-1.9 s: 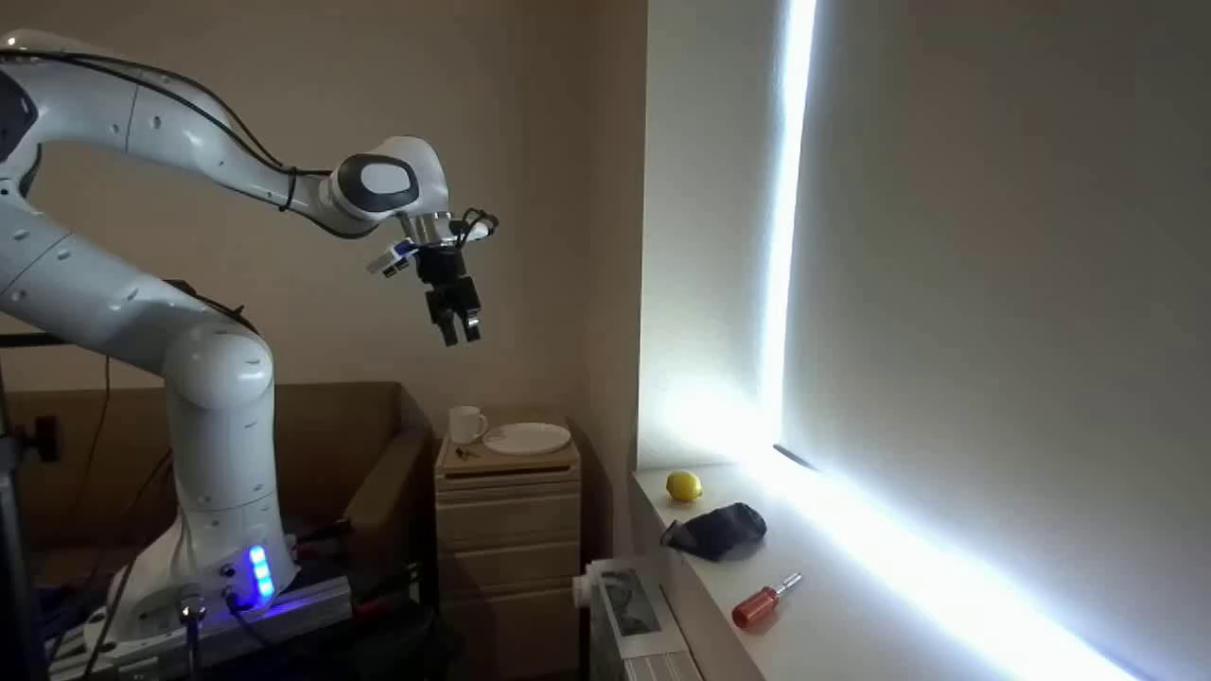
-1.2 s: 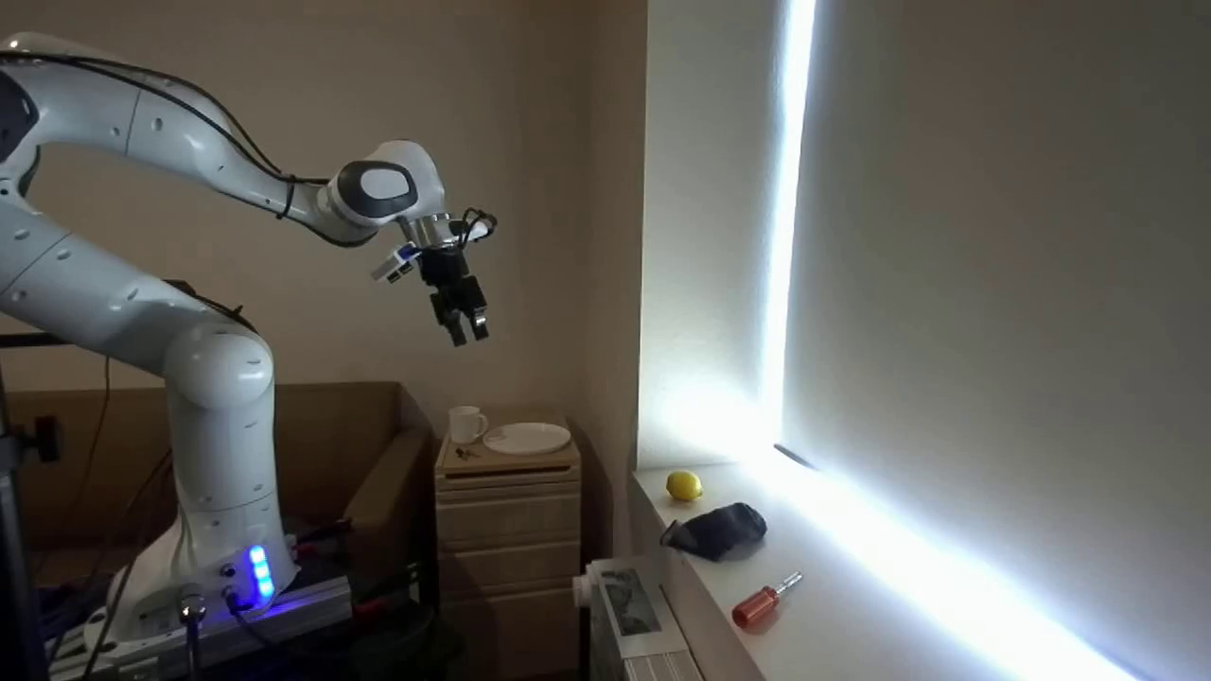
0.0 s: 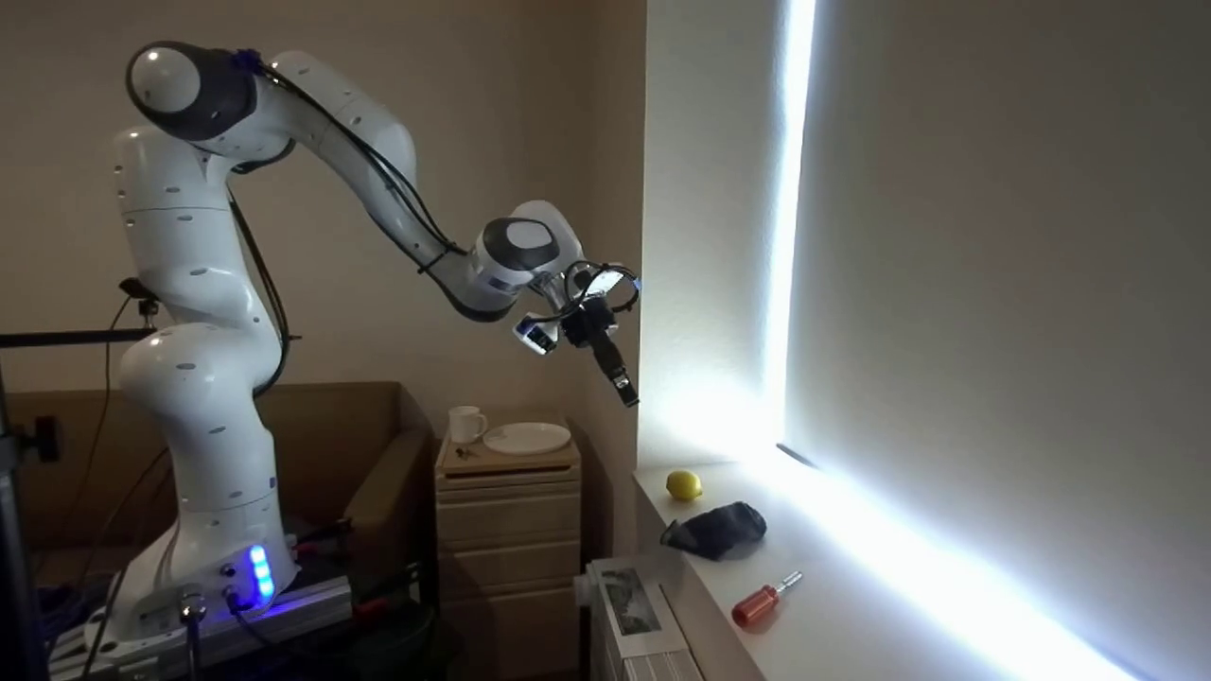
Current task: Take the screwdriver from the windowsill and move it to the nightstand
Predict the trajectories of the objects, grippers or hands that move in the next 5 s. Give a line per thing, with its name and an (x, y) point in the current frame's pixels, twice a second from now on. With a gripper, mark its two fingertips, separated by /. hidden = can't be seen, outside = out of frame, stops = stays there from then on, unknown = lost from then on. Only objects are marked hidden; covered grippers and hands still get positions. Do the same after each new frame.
gripper: (634, 399)/(634, 404) (653, 444)/(640, 443) (737, 471)/(720, 477) (739, 481)/(712, 482) (768, 530)/(725, 523) (751, 544)/(707, 530) (770, 558)/(716, 542) (776, 567)/(721, 552) (770, 605)/(721, 585) (786, 618)/(738, 599) (769, 617)/(741, 604)

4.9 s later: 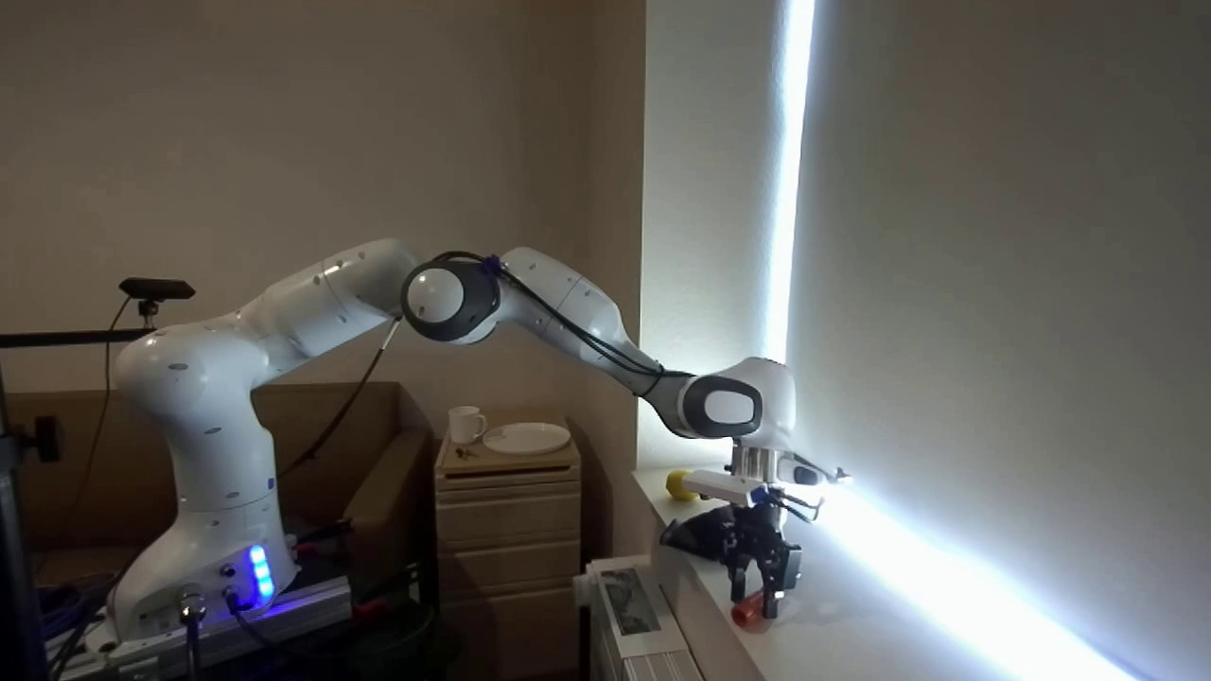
red-handled screwdriver: (761, 603) (757, 600) (724, 550) (690, 503) (653, 470) (618, 463) (555, 456) (507, 443) (470, 431) (440, 420) (425, 417)
gripper: (772, 618)/(740, 603) (760, 619)/(743, 610) (729, 574)/(713, 565) (701, 513)/(681, 507) (656, 472)/(635, 468) (638, 474)/(617, 470) (560, 465)/(542, 463) (510, 449)/(492, 448) (483, 442)/(467, 442) (436, 420)/(424, 421) (439, 419)/(428, 421)

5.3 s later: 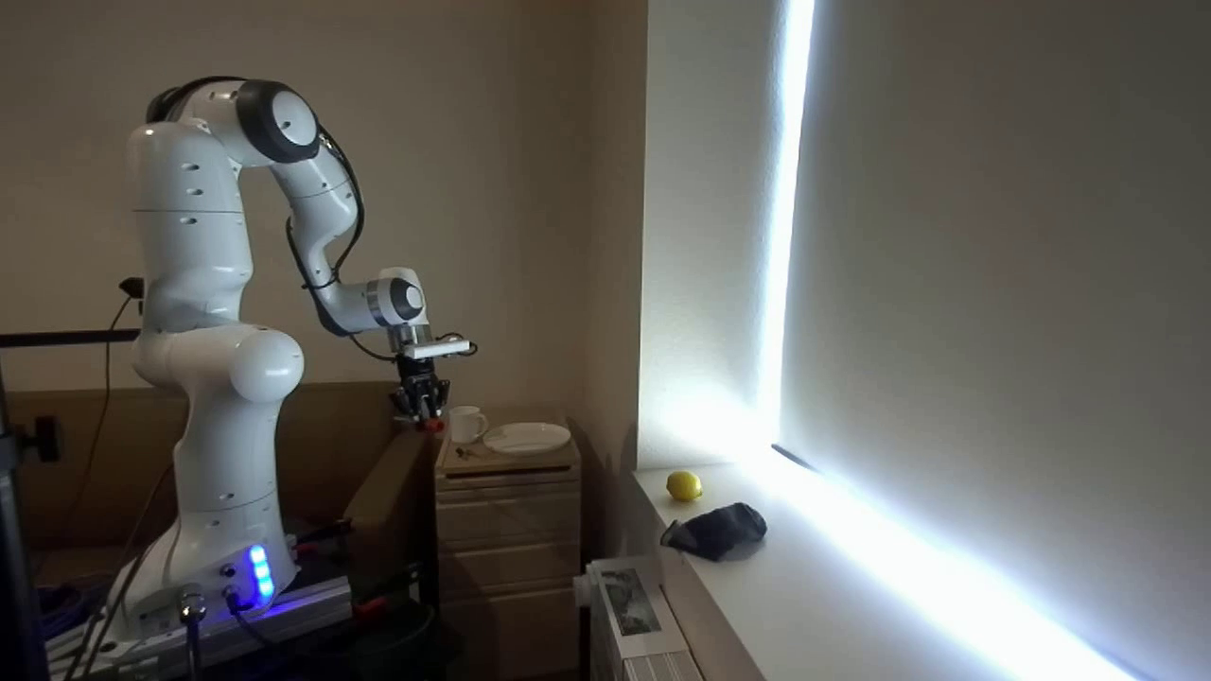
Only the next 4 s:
red-handled screwdriver: (426, 422) (431, 429) (438, 433) (444, 434) (450, 439) (461, 449) (467, 453) stops
gripper: (435, 427)/(424, 431) (439, 430)/(427, 434) (440, 433)/(428, 437) (451, 432)/(441, 437) (454, 437)/(444, 442) (470, 452)/(461, 459) (477, 451)/(470, 458) stops

